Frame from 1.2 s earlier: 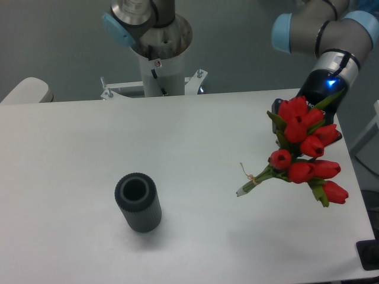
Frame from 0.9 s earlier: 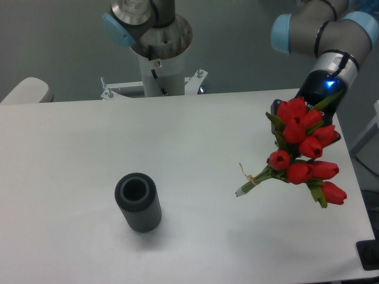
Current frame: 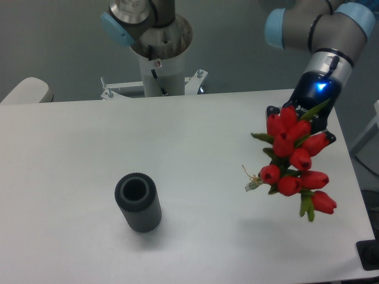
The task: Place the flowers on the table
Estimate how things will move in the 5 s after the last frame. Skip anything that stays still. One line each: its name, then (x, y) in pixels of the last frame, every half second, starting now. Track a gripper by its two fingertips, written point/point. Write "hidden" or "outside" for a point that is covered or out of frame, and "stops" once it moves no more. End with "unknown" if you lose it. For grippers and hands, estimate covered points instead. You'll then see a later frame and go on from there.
red tulip bouquet: (291, 162) (271, 180) (264, 175) (263, 180) (262, 185) (261, 191) (256, 199) (251, 202) (245, 204) stops
gripper: (286, 171)/(273, 164) (274, 181)/(261, 177) (273, 167)/(261, 163) (269, 160)/(258, 157) (267, 170)/(257, 168) (270, 180)/(260, 178) (265, 190)/(255, 187) (262, 196)/(251, 192) (285, 196)/(251, 187) (315, 205)/(277, 197) (332, 217)/(295, 200)

